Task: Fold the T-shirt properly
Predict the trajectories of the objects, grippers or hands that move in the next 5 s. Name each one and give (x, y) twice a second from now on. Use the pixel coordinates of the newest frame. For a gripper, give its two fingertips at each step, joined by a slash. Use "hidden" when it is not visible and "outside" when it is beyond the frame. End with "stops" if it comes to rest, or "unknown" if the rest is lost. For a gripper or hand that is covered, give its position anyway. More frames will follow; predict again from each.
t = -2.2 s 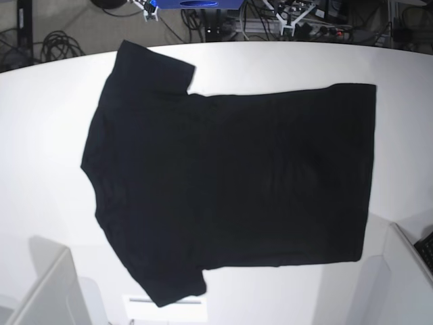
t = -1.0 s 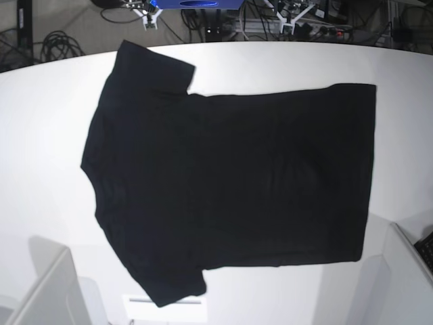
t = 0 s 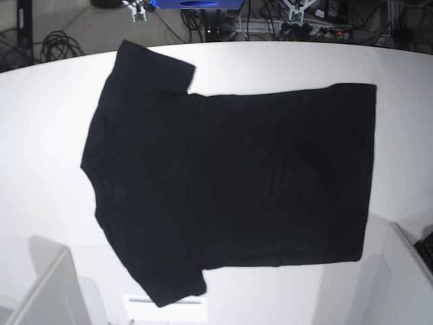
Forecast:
robot's left gripper: (290, 9)/(290, 9) (302, 1)/(302, 1) (312, 1)/(312, 1) (340, 29)/(340, 29) (378, 60)/(378, 60) (394, 68)/(373, 74) (404, 80)/(385, 87) (400, 77)/(384, 86) (385, 81)/(370, 92) (378, 99)/(364, 110) (368, 99)/(367, 100)
robot's right gripper: (147, 1)/(147, 1) outside outside (66, 36)/(66, 36) (93, 91)/(82, 87) (109, 104)/(87, 91) (108, 96)/(89, 82) (126, 95)/(110, 85) (121, 87)/(120, 86) stops

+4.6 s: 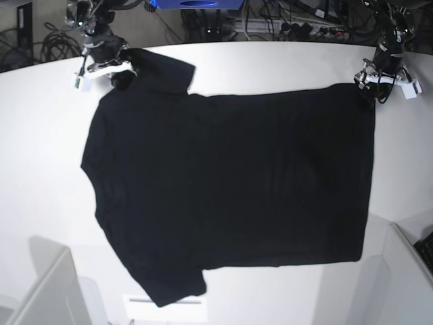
black T-shirt: (225, 176) (225, 176) (225, 173) (226, 163) (227, 159) (228, 156) (230, 160) (231, 170) (232, 179) (232, 182) (232, 185)
grey garment: hidden hidden hidden hidden hidden hidden hidden hidden (9, 200) (10, 191) (12, 186)
robot's left gripper: (377, 99)/(363, 110) (368, 98)/(368, 98) (371, 98)/(370, 98) (370, 79)/(370, 79) (370, 66)/(369, 66) (372, 89)/(372, 89) (376, 100)/(375, 100) (381, 116)/(380, 116) (383, 127)/(383, 127) (378, 143)/(378, 143) (377, 147)/(376, 147)
robot's right gripper: (120, 87)/(120, 87) (120, 87)/(120, 87) (120, 83)/(119, 83) (119, 70)/(119, 70) (118, 65)/(118, 65) (115, 92)/(114, 92) (115, 123)/(115, 123) (120, 145)/(120, 145) (120, 162)/(120, 162) (121, 174)/(121, 174) (119, 185)/(119, 185)

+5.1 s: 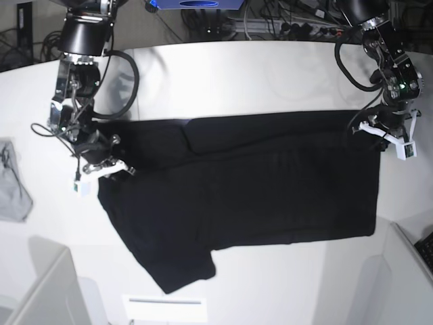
robot's left gripper: (377, 149)/(376, 149) (377, 149)/(376, 149) (373, 154)/(372, 154) (371, 156)/(370, 156) (376, 152)/(367, 155) (416, 161)/(393, 174) (418, 119)/(397, 130) (408, 98)/(391, 111) (404, 95)/(388, 107) stops
robot's right gripper: (121, 183)/(120, 182) (131, 194)/(131, 194) (131, 191)/(130, 191) (127, 188)/(127, 188) (131, 191)/(121, 186) (90, 193)/(81, 185) (78, 153)/(70, 142) (83, 134)/(77, 115) (85, 124)/(79, 106) (85, 133)/(81, 114) (97, 150)/(89, 131)

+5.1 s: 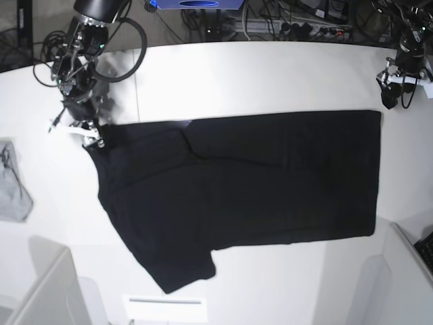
black T-shirt: (230, 185) (230, 185) (230, 185) (230, 185) (231, 183) (226, 173) (220, 158) (220, 148) (220, 137) (220, 127) (220, 127)
robot's left gripper: (405, 96)/(388, 109) (391, 108)/(376, 123) (386, 120)/(370, 134) (378, 125)/(376, 126) (379, 121)/(378, 122) (377, 116)/(376, 117) (375, 100)/(374, 101) (379, 90)/(378, 91) (378, 78)/(377, 78) (378, 69)/(377, 70) (394, 67)/(376, 74)
robot's right gripper: (97, 151)/(90, 133) (97, 151)/(89, 133) (97, 151)/(89, 132) (96, 146)/(91, 134) (94, 134)/(94, 133) (87, 122)/(86, 121) (73, 107)/(72, 106) (74, 90)/(73, 89) (75, 73)/(74, 72) (75, 72)/(74, 71) (73, 76)/(66, 62)

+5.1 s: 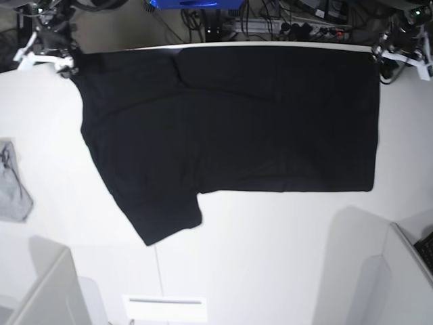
robot's left gripper: (408, 69)/(387, 80) outside/(415, 116) (427, 136)/(404, 145) (432, 132)/(408, 140) outside/(410, 143) (432, 132)/(408, 140) (418, 158)/(395, 167) (393, 182)/(371, 189) (386, 186)/(364, 194) (380, 188)/(358, 196) (370, 189)/(367, 190)
robot's right gripper: (60, 80)/(53, 66) (60, 137)/(50, 124) (85, 193)/(74, 181) (108, 225)/(91, 211) (126, 223)/(107, 214) (136, 218)/(125, 214) (134, 213)/(133, 213) stops

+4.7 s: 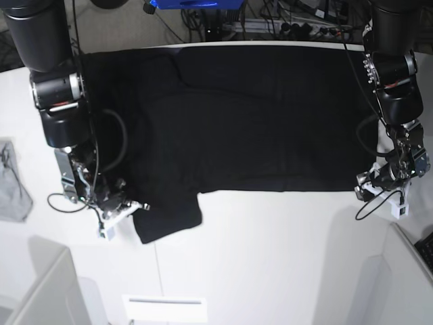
black T-shirt: (220, 127) (220, 127) (220, 125) (221, 123) (222, 121) (222, 113) (223, 105) (223, 98) (224, 93) (225, 89) (226, 89)
robot's left gripper: (379, 188)/(358, 196) (369, 188)/(368, 188) (371, 186)/(370, 186) (373, 179)/(372, 179) (378, 174)/(377, 174) (386, 152)/(385, 152) (393, 146)/(392, 145) (392, 140)/(391, 140) (398, 135)/(397, 135) (397, 125)/(396, 125) (391, 113)/(390, 113)
robot's right gripper: (134, 212)/(134, 212) (134, 210)/(134, 210) (130, 216)/(129, 216) (117, 204)/(116, 204) (122, 190)/(121, 189) (107, 187)/(107, 187) (96, 169)/(95, 169) (92, 159)/(92, 159) (85, 142)/(84, 141) (85, 125)/(84, 124) (95, 105)/(95, 105)

